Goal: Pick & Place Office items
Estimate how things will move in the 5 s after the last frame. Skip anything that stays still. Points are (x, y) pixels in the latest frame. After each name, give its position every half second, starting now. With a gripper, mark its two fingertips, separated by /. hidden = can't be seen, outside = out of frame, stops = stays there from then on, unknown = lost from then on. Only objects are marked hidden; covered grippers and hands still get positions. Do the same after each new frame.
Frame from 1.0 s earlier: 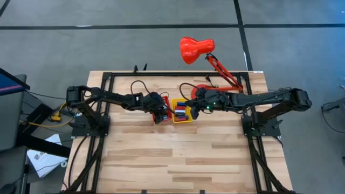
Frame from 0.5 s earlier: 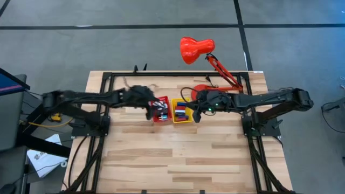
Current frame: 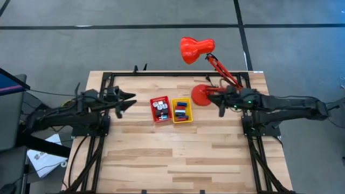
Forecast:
robot's left gripper: (137, 96)/(138, 101) (133, 98)/(134, 104) (138, 105)/(139, 110) (137, 105)/(137, 110) (137, 106)/(137, 111) (139, 107)/(139, 113) (136, 106)/(137, 112) stops
robot's right gripper: (206, 99)/(207, 98) (218, 105)/(218, 105) (215, 111)/(215, 110) stops

